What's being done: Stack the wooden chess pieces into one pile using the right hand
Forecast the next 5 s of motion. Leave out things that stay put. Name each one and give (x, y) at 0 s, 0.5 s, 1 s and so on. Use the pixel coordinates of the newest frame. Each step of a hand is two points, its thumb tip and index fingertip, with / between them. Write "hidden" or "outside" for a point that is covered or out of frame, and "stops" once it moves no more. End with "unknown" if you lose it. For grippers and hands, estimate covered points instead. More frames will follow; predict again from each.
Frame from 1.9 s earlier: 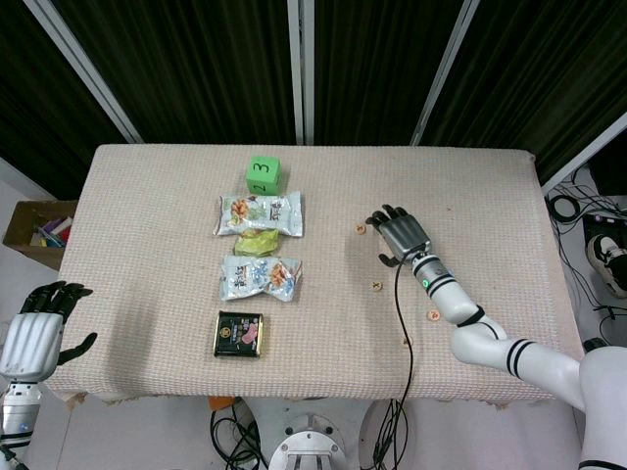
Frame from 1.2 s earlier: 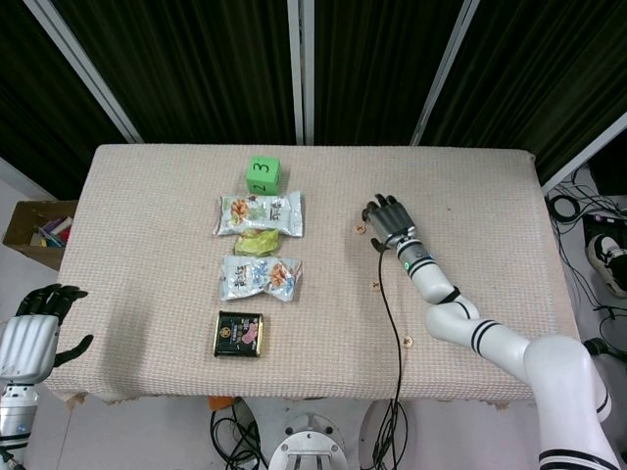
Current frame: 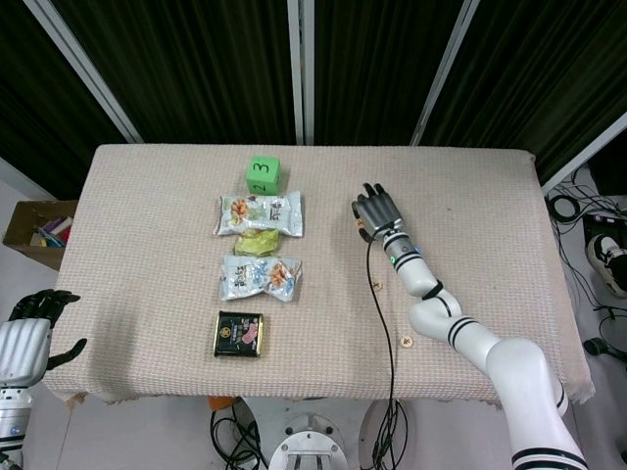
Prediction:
wooden chess piece with red character: (361, 223) (362, 261) (371, 277) (375, 284) stops
wooden chess piece with black character: hidden hidden (427, 274) (427, 274) (427, 274) (427, 274) (427, 274) (426, 274) (419, 270) (379, 283) (376, 283)
right robot hand: (361, 229)/(357, 216) (364, 268)/(357, 256) (374, 283)/(366, 272) (377, 289)/(369, 278) (380, 292)/(368, 277) (409, 286)/(397, 266) (431, 282)/(422, 262) (430, 281)/(424, 266) (420, 277)/(415, 263) (382, 290)/(373, 278) (379, 289)/(370, 278)

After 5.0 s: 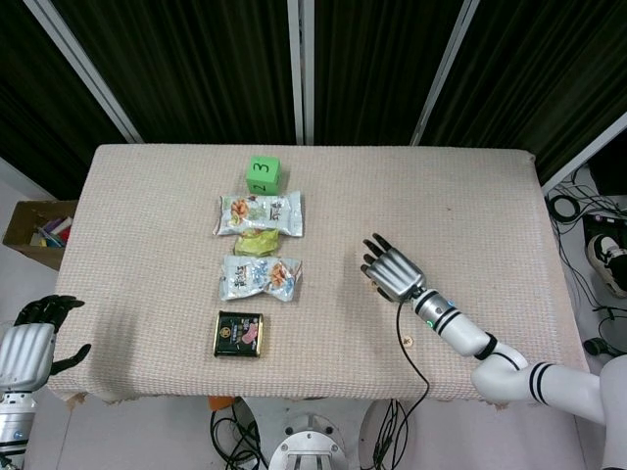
wooden chess piece with red character: hidden hidden hidden hidden (434, 314) (434, 314) (434, 310) (410, 293) (383, 279) (378, 281) (376, 282)
right robot hand: (379, 289)/(370, 278) (377, 289)/(369, 277) (380, 289)/(370, 276) (388, 287)/(375, 271) (431, 311)/(420, 289) (443, 323)/(433, 303) (436, 318)/(430, 303) (411, 300)/(405, 287) (386, 286)/(378, 273) (381, 287)/(373, 276) (385, 292)/(375, 279)

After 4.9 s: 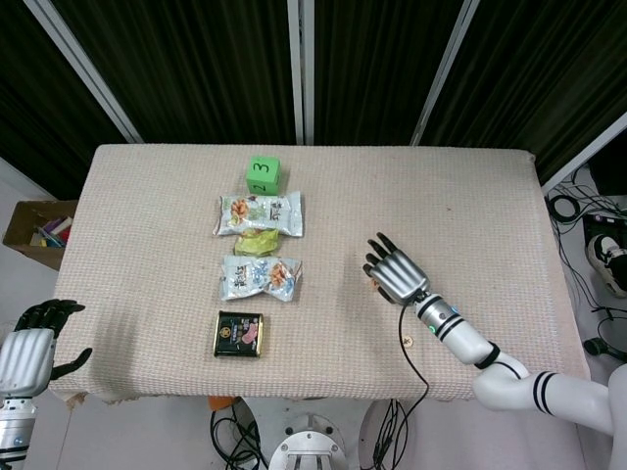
wooden chess piece with black character: (407, 342) (407, 342) (407, 342) (407, 341) (408, 337) (400, 316) (379, 283) stops
right robot hand: (379, 288)/(370, 276) (407, 309)/(396, 290) (420, 337)/(408, 316) (412, 352)/(401, 334) (409, 344)/(401, 330) (402, 323)/(394, 310) (382, 290)/(374, 278) (378, 288)/(371, 276) (379, 288)/(371, 275) (380, 286)/(370, 272) (458, 284)/(452, 240)

